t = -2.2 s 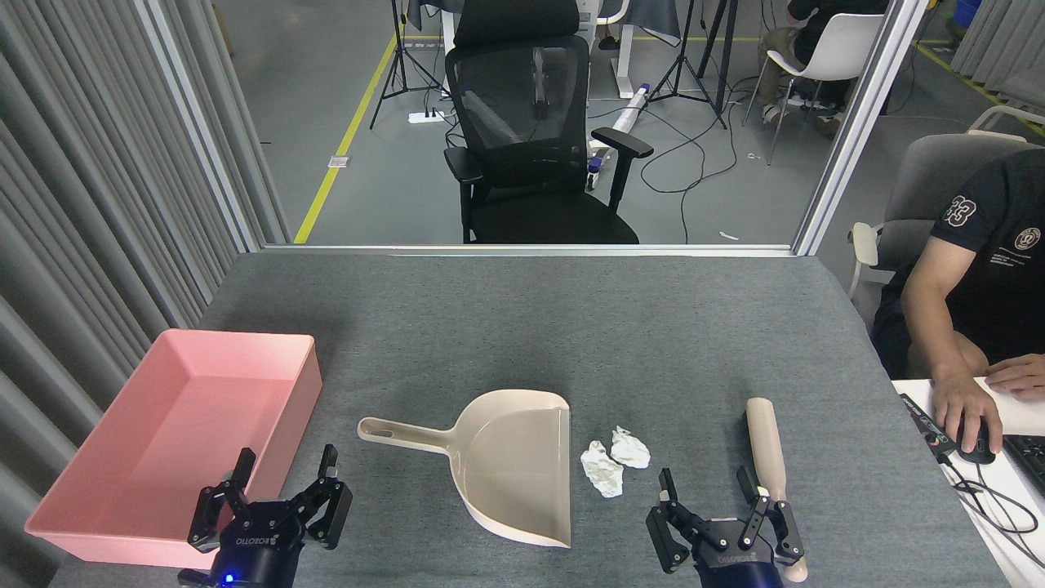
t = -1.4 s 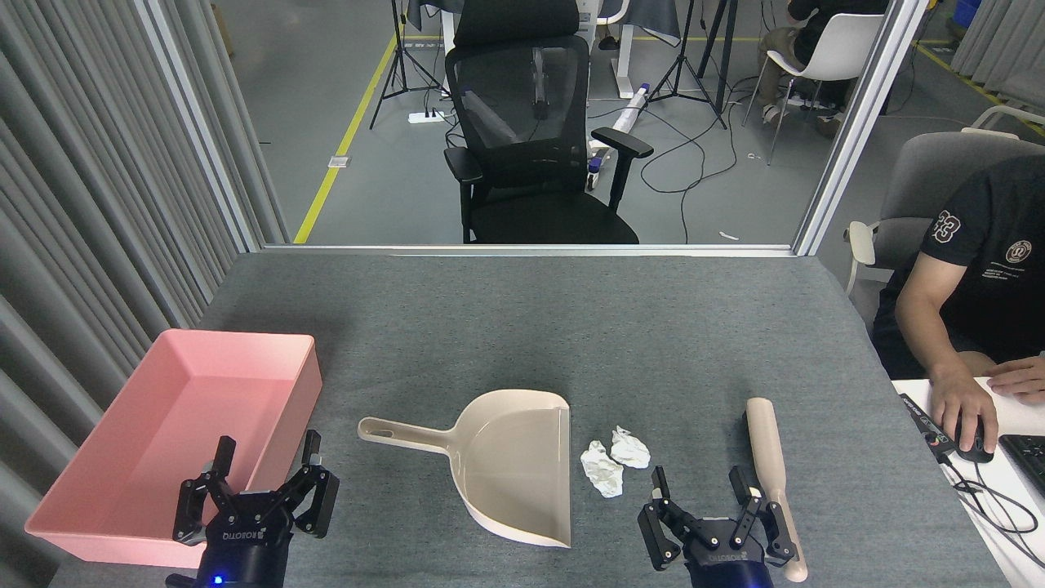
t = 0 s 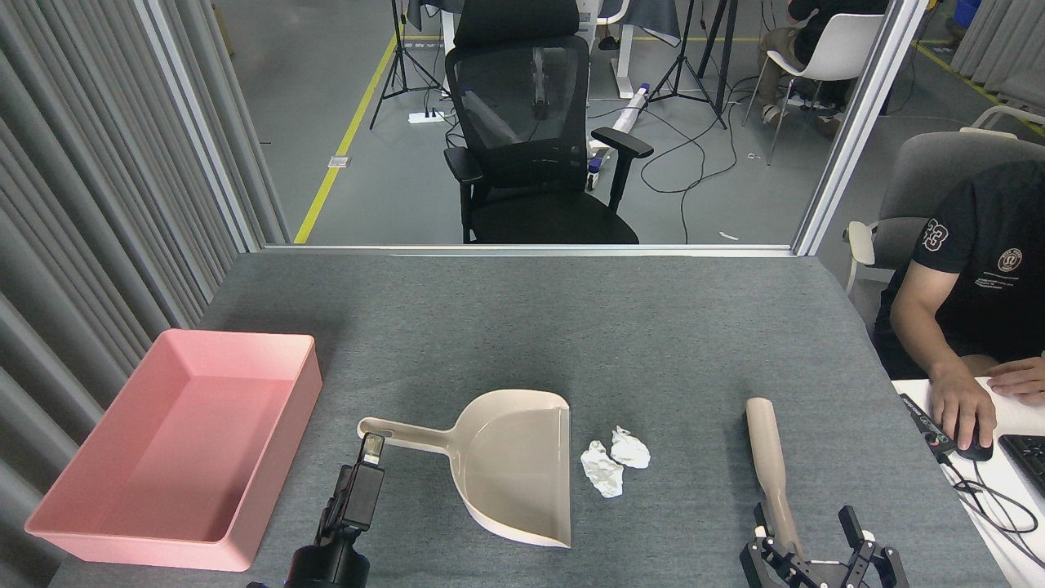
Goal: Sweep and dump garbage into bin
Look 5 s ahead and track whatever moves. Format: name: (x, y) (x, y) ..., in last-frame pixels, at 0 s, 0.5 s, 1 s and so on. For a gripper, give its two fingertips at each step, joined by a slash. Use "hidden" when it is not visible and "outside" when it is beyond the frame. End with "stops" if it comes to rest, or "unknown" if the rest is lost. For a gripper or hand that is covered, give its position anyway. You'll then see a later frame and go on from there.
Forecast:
robot's left gripper: (350, 467)/(370, 436) (352, 475)/(372, 444) (358, 481)/(378, 449) (368, 475)/(387, 443) (368, 475)/(388, 443) (368, 475)/(387, 443) (367, 475)/(387, 443) (369, 479)/(389, 446) (375, 456)/(403, 425) (371, 448)/(398, 416) (382, 450)/(402, 422)
robot's right gripper: (843, 506)/(765, 504) (839, 529)/(763, 526) (835, 537)/(761, 534) (829, 547)/(756, 543) (823, 546)/(764, 542) (814, 544)/(767, 541) (803, 543)/(772, 541) (789, 542)/(775, 541) (790, 539)/(780, 539) (804, 540)/(792, 539) (804, 537)/(793, 537)

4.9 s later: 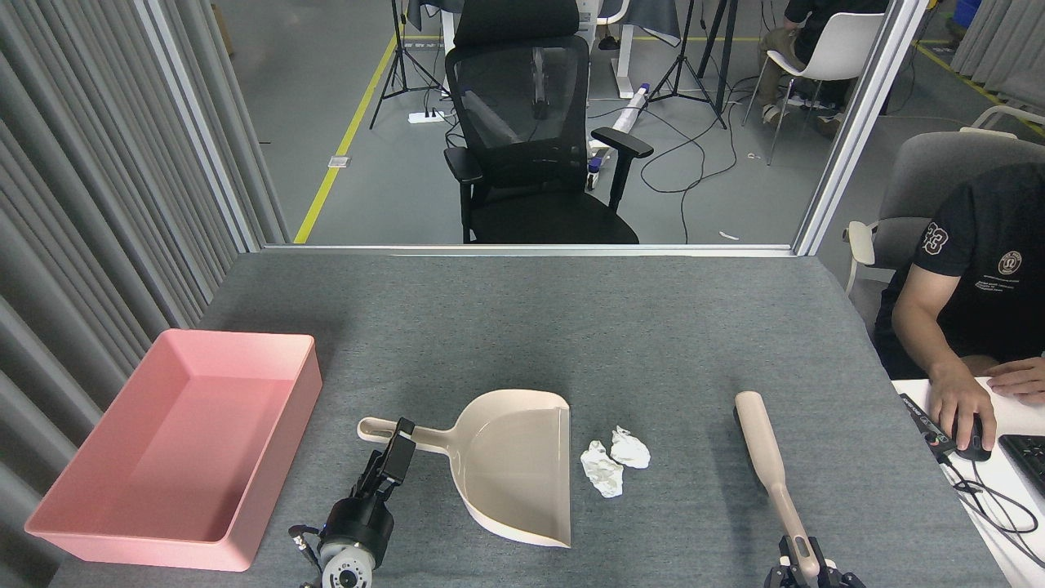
beige dustpan: (496, 462) (496, 462) (496, 462) (496, 462) (497, 460) (498, 458) (494, 457) (486, 452) (475, 419) (462, 384) (368, 361)
beige hand brush: (769, 472) (771, 470) (771, 469) (771, 469) (765, 469) (699, 475) (622, 466) (600, 448) (722, 467) stops
larger crumpled white paper: (601, 469) (601, 469) (601, 469) (601, 469) (601, 469) (598, 469) (551, 477) (484, 485) (477, 453) (465, 421) (372, 399)
smaller crumpled white paper: (629, 448) (629, 448) (629, 448) (629, 448) (629, 448) (621, 447) (558, 451) (473, 454) (462, 422) (449, 390) (358, 367)
robot's left gripper: (380, 450)/(402, 421) (386, 439)/(402, 414) (384, 442)/(398, 420) (394, 427)/(401, 415) (401, 419)/(405, 413) (402, 416)/(406, 410) (400, 411)/(404, 405) (385, 415)/(388, 408) (373, 386)/(375, 379) (359, 356)/(360, 350) (273, 336)/(274, 331)
robot's right gripper: (804, 538)/(793, 537) (806, 536)/(794, 535) (806, 533)/(795, 533) (806, 533)/(794, 533) (805, 534)/(792, 533) (729, 538)/(717, 538) (619, 553)/(608, 554) (642, 507)/(639, 507) (759, 538)/(754, 538) stops

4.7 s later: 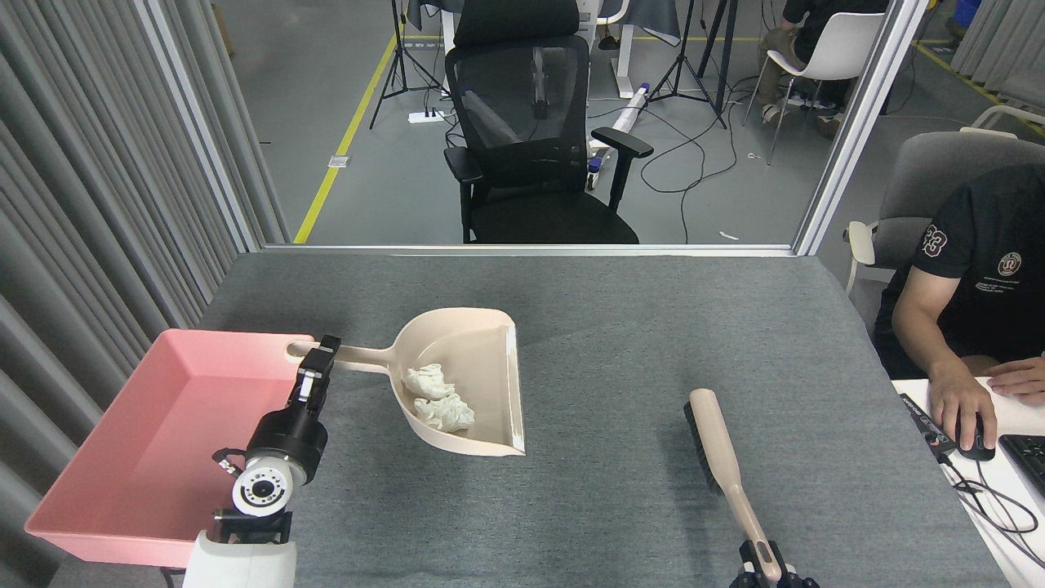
beige dustpan: (441, 376) (305, 348) (195, 381) (98, 398) (100, 349) (294, 310) (471, 404) (483, 420) (488, 438) (491, 450) (490, 452)
larger crumpled white paper: (444, 413) (310, 386) (201, 421) (127, 459) (166, 495) stops
smaller crumpled white paper: (429, 382) (295, 353) (189, 385) (126, 418) (207, 441) stops
robot's left gripper: (330, 351)/(331, 345) (173, 327)/(173, 322) (12, 353)/(12, 347) outside outside (199, 280)/(198, 275) (373, 366)/(374, 362) (378, 395)/(379, 390) (388, 412)/(390, 406) (380, 439)/(395, 403) (361, 459)/(386, 426)

